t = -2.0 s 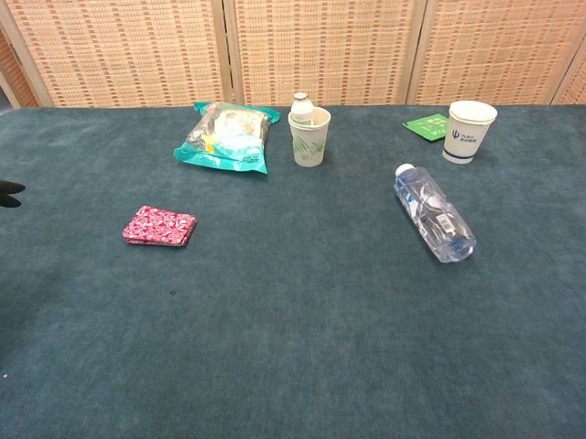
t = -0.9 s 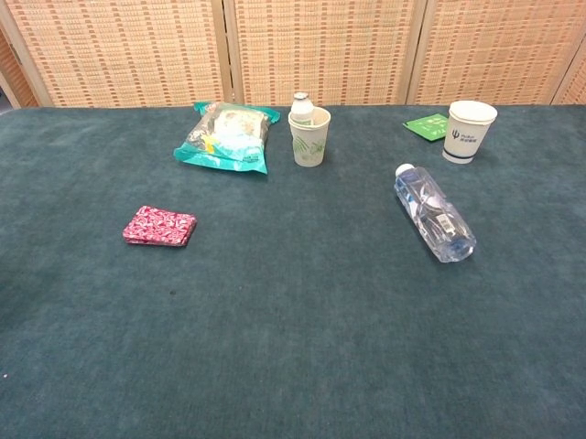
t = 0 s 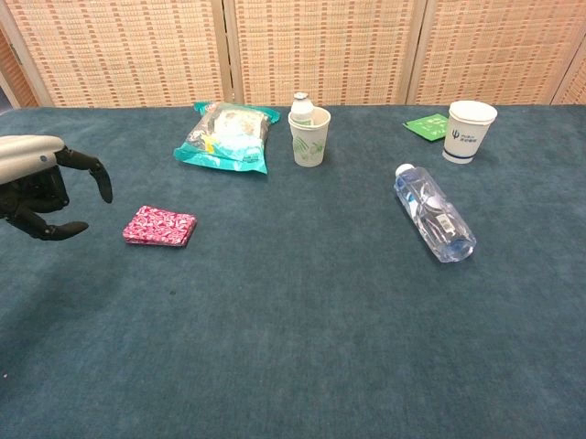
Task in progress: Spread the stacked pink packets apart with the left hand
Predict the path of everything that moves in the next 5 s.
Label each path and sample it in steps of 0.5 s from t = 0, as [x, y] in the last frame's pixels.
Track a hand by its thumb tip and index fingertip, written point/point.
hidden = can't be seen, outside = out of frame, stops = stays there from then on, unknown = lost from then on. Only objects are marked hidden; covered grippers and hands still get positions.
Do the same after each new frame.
pink patterned packet: [160, 225] [160, 225] [160, 225] [160, 225] [160, 225] [160, 225] [159, 223] [158, 222] [157, 224] [155, 224] [128, 224]
left robot hand: [87, 225]/[109, 201] [113, 215]/[128, 187] [132, 222]/[151, 186] [163, 236]/[191, 194] [175, 243]/[201, 205] [168, 243]/[191, 209] [158, 241]/[180, 207] [156, 239]/[175, 206] [149, 241]/[168, 209] [146, 240]/[166, 208] [120, 240]/[141, 206]

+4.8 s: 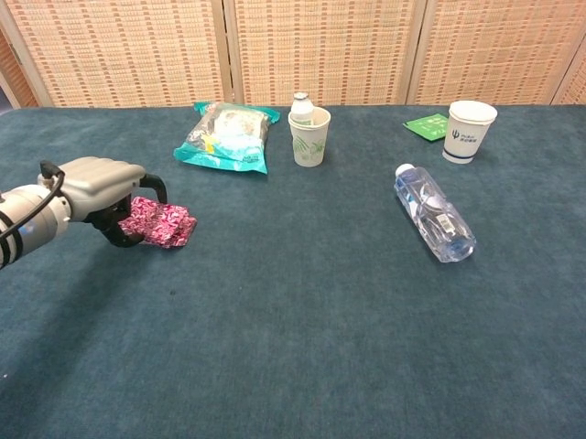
pink patterned packet: [151, 220] [82, 230] [47, 245] [41, 248] stops
left robot hand: [143, 237]/[163, 203] [73, 247]/[98, 213] [35, 263]/[60, 228] [26, 262]/[59, 214] [39, 246]/[78, 191] [124, 225]/[142, 203] [132, 216]/[136, 204] [151, 222]/[165, 201] [170, 236]/[194, 204] [174, 242]/[201, 207] [174, 244]/[200, 208]

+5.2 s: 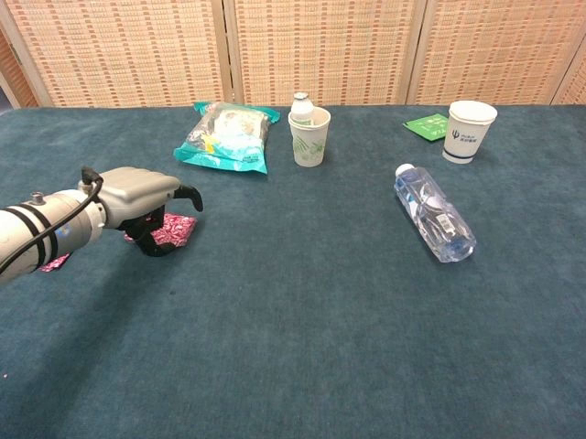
pink patterned packet: [160, 227] [160, 227] [159, 226] [157, 226] [157, 226] [157, 228] [147, 223] [100, 227] [37, 246] [7, 273] [2, 286]
left robot hand: [175, 245]/[201, 210] [169, 244]/[193, 211] [164, 245]/[189, 214] [159, 241]/[188, 201] [156, 245]/[182, 208] [156, 246]/[179, 216] [145, 241]/[170, 209] [95, 247]/[124, 212] [32, 267]/[57, 231] [5, 293]/[11, 259] [0, 306]/[3, 273]

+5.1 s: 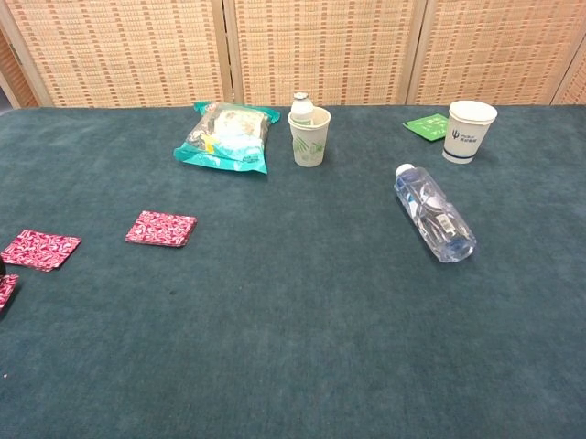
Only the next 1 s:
pink patterned packet: [2, 288] [1, 295] [1, 303]
left robot hand: [0, 308]/[3, 275] [0, 316]/[0, 283] [0, 322]/[7, 279]

